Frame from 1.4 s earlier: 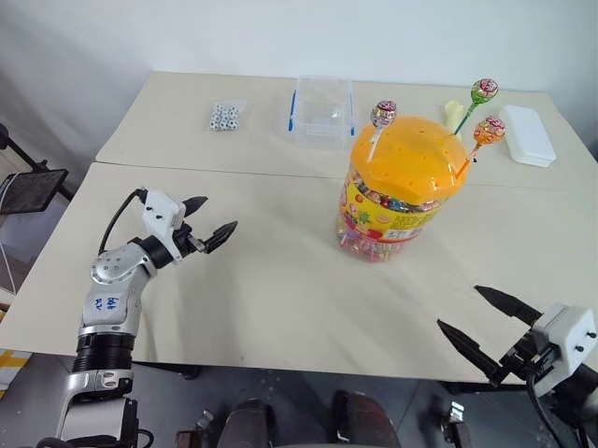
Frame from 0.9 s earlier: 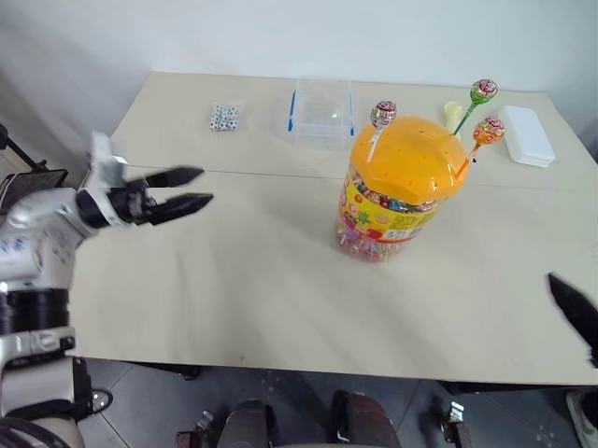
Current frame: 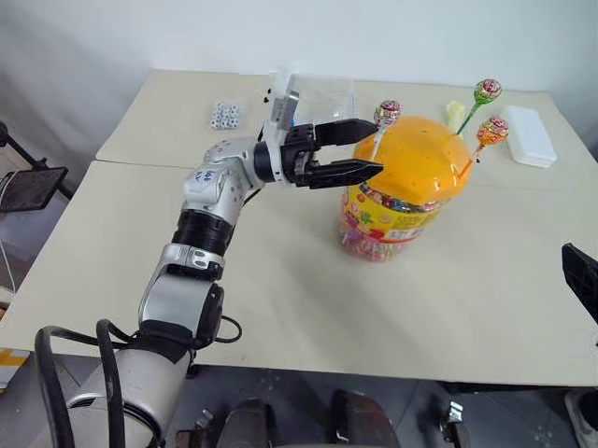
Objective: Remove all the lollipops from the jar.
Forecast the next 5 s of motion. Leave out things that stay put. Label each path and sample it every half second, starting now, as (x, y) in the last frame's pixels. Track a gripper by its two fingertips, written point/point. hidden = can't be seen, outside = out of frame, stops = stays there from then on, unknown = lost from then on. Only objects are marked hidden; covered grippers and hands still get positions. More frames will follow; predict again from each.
pink lollipop with white stick: (384, 127) (384, 126) (284, 26) (174, 235) (168, 249) (164, 256) (163, 257) hidden hidden hidden hidden
orange lollipop: (487, 142) (487, 142) (474, 139) (491, 143) (485, 141) (478, 139) (494, 144) (543, 162) (591, 179) (584, 263) (571, 299)
green lollipop: (482, 101) (474, 99) (454, 95) (471, 100) (464, 99) (457, 96) (457, 96) (465, 98) (473, 101) stops
left gripper: (378, 127)/(384, 167) (381, 139)/(387, 145) (297, 44)/(300, 48) (173, 239)/(177, 242) (137, 238)/(156, 254) (214, 203)/(226, 239) (277, 179)/(281, 226) (282, 184)/(286, 235) (286, 189)/(291, 244) (287, 194)/(292, 246) (283, 183)/(292, 229)
right gripper: (596, 219)/(563, 245) (596, 213)/(557, 242) (548, 176)/(505, 231) (493, 230)/(466, 283) (507, 226)/(482, 281) (494, 186)/(464, 225) (496, 158)/(466, 180) (539, 171)/(523, 184) (583, 184)/(580, 189) (544, 206)/(535, 214) (490, 160)/(475, 175)

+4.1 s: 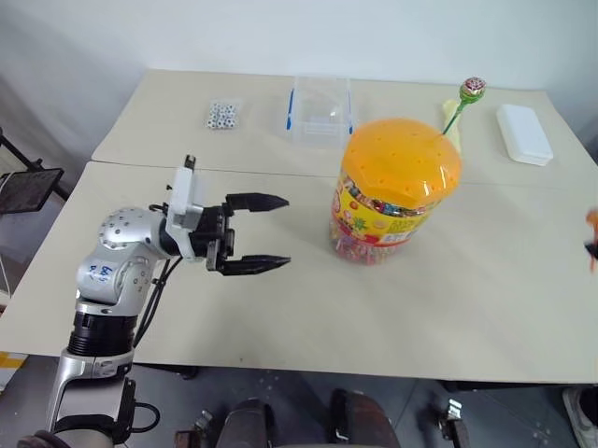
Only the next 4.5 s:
orange lollipop: (593, 233) (581, 270) (569, 307) (558, 325) (552, 320) (552, 320) (554, 320) (563, 329) (562, 328) (558, 324)
green lollipop: (466, 100) (469, 100) (471, 100) (468, 100) (460, 97) (460, 95) (519, 66) (569, 119) (538, 234) (514, 301)
left gripper: (290, 203)/(292, 259) (286, 191)/(292, 243) (282, 180)/(292, 226) (282, 172)/(292, 216) (279, 167)/(292, 212) (274, 151)/(290, 189) (276, 139)/(292, 177) (284, 133)/(298, 172) (295, 184)/(300, 231) (274, 219)/(278, 263)
right gripper: (587, 242)/(584, 245) (533, 197)/(523, 206) (479, 151)/(463, 167) (448, 119)/(425, 136) (468, 125)/(445, 136) (447, 115)/(435, 122) (495, 87)/(487, 93) (552, 132)/(544, 138) (549, 219)/(528, 233) (539, 250)/(506, 283)

